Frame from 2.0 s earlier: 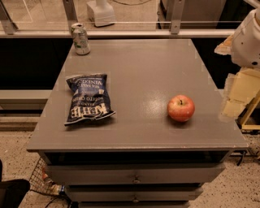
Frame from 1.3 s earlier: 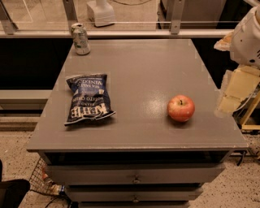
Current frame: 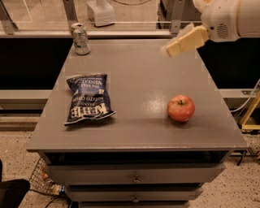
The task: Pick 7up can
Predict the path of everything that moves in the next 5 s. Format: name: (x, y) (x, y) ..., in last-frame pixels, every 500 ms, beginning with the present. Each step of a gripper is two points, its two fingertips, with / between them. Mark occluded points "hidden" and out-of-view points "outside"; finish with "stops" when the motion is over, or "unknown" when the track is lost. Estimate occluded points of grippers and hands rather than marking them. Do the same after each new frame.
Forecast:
robot gripper: (164, 52)/(194, 3) (148, 35)/(185, 0) (144, 32)/(179, 0) (136, 35)/(170, 3) (121, 40)/(156, 11) (111, 41)/(145, 19) (95, 40)/(128, 22) (84, 40)/(115, 22) (76, 40)/(104, 22) (71, 41)/(98, 23) (71, 40)/(96, 23)

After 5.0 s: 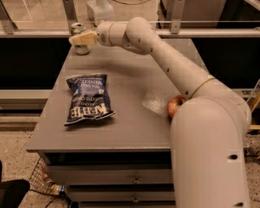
green and silver 7up can: (80, 39) (80, 39) (80, 39) (80, 39) (80, 40) (77, 40) (69, 40) (66, 35) (66, 32) stops
red apple: (181, 108) hidden hidden hidden hidden (157, 100) (152, 97) (125, 103) (115, 103) (114, 101) (113, 98)
robot gripper: (71, 40)/(96, 23) (72, 40)/(96, 23) (73, 39)/(97, 22) (68, 38)/(92, 22) (63, 38)/(87, 22) (60, 38)/(83, 22) (58, 40)/(79, 25) (61, 44)/(72, 33) (62, 45)/(69, 35) (63, 44)/(69, 34) (63, 43)/(69, 33)

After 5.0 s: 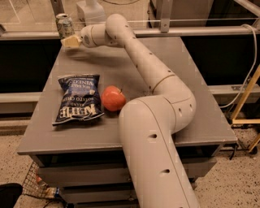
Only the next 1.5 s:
green and silver 7up can: (66, 30) (68, 30) (71, 27) (75, 24)
red apple: (113, 98) (111, 93) (109, 95) (109, 97)
robot gripper: (63, 43)/(69, 33) (64, 43)/(71, 33) (67, 40)/(74, 30) (70, 39)/(76, 28)

